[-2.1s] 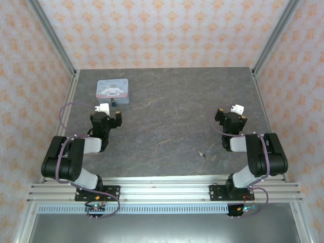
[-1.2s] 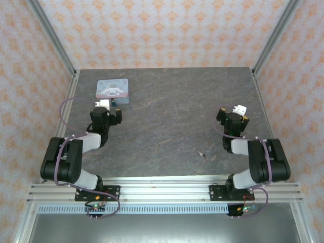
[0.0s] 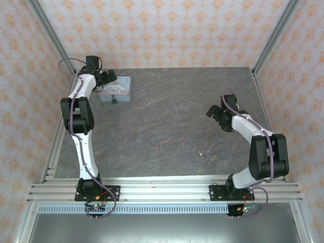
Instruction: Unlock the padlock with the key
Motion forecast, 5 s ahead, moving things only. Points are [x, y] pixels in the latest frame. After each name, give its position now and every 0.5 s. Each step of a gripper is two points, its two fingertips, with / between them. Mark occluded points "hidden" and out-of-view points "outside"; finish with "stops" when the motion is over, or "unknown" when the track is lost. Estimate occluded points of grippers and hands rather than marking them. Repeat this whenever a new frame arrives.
light blue cartoon tin box: [115, 89] [144, 97] [161, 103] [161, 103] [162, 110] [164, 119] stops
small teal padlock: [114, 101] [144, 110] [162, 115] [161, 116] [163, 123] [165, 132] stops
robot's left gripper: [99, 85]/[113, 78] [127, 94]/[141, 90] [134, 100]/[147, 93] [144, 101]/[157, 92] [146, 108]/[159, 100] [148, 115]/[161, 108] [145, 114]/[159, 106] [141, 118]/[155, 110] [143, 121]/[157, 113] stops
robot's right gripper: [212, 114]/[225, 124] [203, 114]/[214, 123] [187, 94]/[195, 103] [176, 95]/[181, 101] [178, 105]/[182, 109] [181, 113]/[186, 120] [191, 112]/[198, 120] [200, 142]/[209, 147] [195, 149]/[204, 153] [196, 151]/[204, 154] [199, 153]/[204, 154]

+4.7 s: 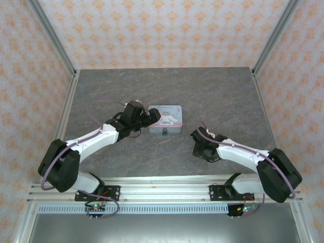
robot's left gripper: [143, 122]/[158, 115] [144, 122]/[158, 115] [145, 121]/[159, 113] [145, 121]/[159, 114] [145, 120]/[159, 111] [150, 122]/[158, 109] [165, 118]/[165, 104] [171, 109]/[169, 100] [169, 109]/[168, 103] [169, 108]/[168, 104] [167, 108]/[167, 107]
robot's right gripper: [198, 152]/[204, 154] [198, 153]/[203, 154] [199, 153]/[203, 154] [200, 153]/[200, 153] [187, 138]/[187, 138] [182, 125]/[182, 125] [171, 108]/[171, 108] [169, 104]/[169, 104] [171, 106]/[171, 106] [173, 106]/[173, 106] [174, 107]/[174, 107]

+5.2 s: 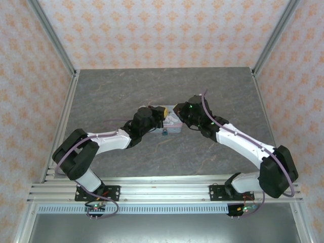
small silver keys on ring: [171, 112] [171, 108] [170, 104] [171, 102] [171, 102] [171, 102] [171, 102] [170, 102] [171, 106] [175, 117] [175, 119]
robot's left gripper: [166, 109]/[166, 109] [168, 97]/[168, 97] [170, 98]/[170, 98] [168, 94]/[168, 94] [170, 96]/[170, 95] [169, 95]/[170, 95] [169, 95]/[169, 95] [169, 95]/[169, 95] [164, 103]/[169, 97] [153, 105]/[161, 95] [159, 114]/[163, 108]
robot's right gripper: [175, 108]/[176, 110] [179, 107]/[183, 112] [173, 98]/[175, 101] [173, 96]/[174, 98] [172, 96]/[173, 98] [173, 98]/[173, 100] [172, 99]/[173, 102] [170, 99]/[171, 101] [171, 104]/[171, 104] [177, 118]/[177, 118] [178, 115]/[178, 115]

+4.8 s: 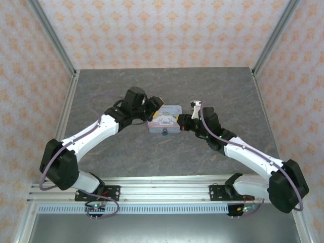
small silver keys on ring: [175, 119] [174, 118] [170, 118] [171, 119] [171, 119] [170, 120] [168, 111] [166, 102] [163, 98] [163, 96] [166, 98]
robot's left gripper: [158, 112]/[163, 104] [162, 114]/[165, 107] [168, 117]/[171, 110] [169, 115]/[172, 110] [172, 116]/[174, 112] [173, 114]/[173, 114] [172, 111]/[172, 111] [165, 92]/[165, 92] [161, 89]/[161, 89] [161, 88]/[161, 88] [164, 90]/[164, 90]
robot's right gripper: [178, 116]/[178, 116] [176, 116]/[176, 116] [172, 115]/[172, 115] [174, 115]/[174, 115] [174, 116]/[174, 116] [174, 116]/[174, 116] [179, 110]/[190, 109] [177, 103]/[181, 110] [177, 92]/[175, 99] [170, 94]/[168, 101] [168, 94]/[166, 100]

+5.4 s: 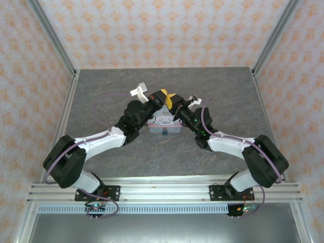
small silver keys on ring: [167, 99] [167, 100] [167, 104] [167, 107] [168, 111] [168, 111] [168, 111] [165, 110] [163, 106] [165, 104] [167, 102]
robot's left gripper: [165, 91]/[165, 91] [162, 95]/[166, 92] [157, 98]/[161, 94] [164, 108]/[167, 105] [166, 106]/[168, 104] [167, 107]/[168, 106] [167, 107]/[167, 107] [164, 106]/[164, 106] [162, 98]/[162, 98] [166, 96]/[166, 96] [168, 94]/[168, 94]
robot's right gripper: [168, 95]/[167, 97] [169, 98]/[169, 98] [173, 108]/[173, 108] [170, 110]/[170, 110] [170, 110]/[170, 110] [170, 110]/[170, 110] [170, 110]/[170, 110] [186, 112]/[187, 119] [182, 102]/[184, 107] [174, 95]/[174, 99] [171, 96]/[171, 99]

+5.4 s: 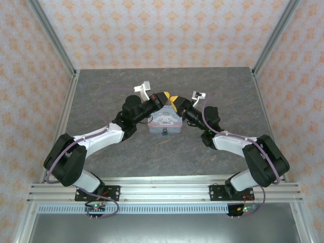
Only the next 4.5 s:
small silver keys on ring: [169, 101] [170, 102] [172, 102] [173, 103] [173, 102] [174, 103] [175, 103] stops
robot's left gripper: [168, 94]/[168, 94] [170, 94]/[170, 94] [172, 95]/[172, 95] [173, 96]/[173, 96] stops
robot's right gripper: [171, 98]/[171, 100] [170, 100]/[170, 101] [173, 101]/[173, 103] [175, 100]/[175, 102] [174, 101]/[174, 103] [176, 100]/[176, 104] [178, 99]/[179, 102] [176, 99]/[177, 101] stops

